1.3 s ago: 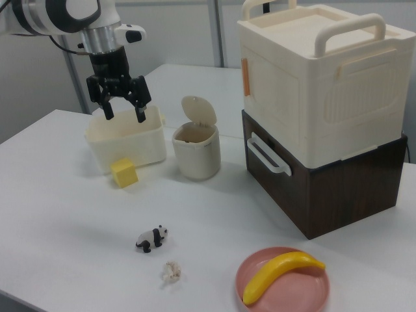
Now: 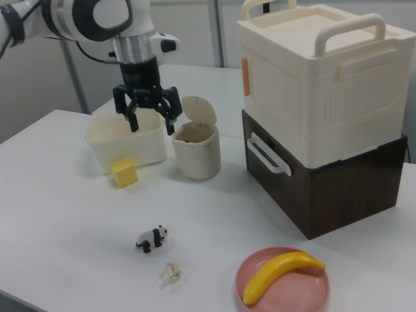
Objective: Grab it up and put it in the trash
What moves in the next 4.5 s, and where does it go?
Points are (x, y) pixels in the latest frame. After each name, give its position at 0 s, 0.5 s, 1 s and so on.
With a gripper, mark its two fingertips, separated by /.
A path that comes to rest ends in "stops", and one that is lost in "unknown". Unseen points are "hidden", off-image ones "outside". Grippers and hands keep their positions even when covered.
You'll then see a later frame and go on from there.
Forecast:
crumpled white paper ball: (172, 272) (172, 272) (172, 272) (172, 272) (173, 271) (186, 242) (189, 177) hidden hidden hidden
gripper: (170, 133)/(137, 131) (183, 170)/(150, 164) (173, 229)/(140, 218) (185, 271)/(154, 259) (183, 277)/(169, 273) (193, 242)/(186, 240) (194, 173)/(188, 173) (193, 135)/(187, 135) (203, 115)/(192, 114) (202, 117)/(178, 114)

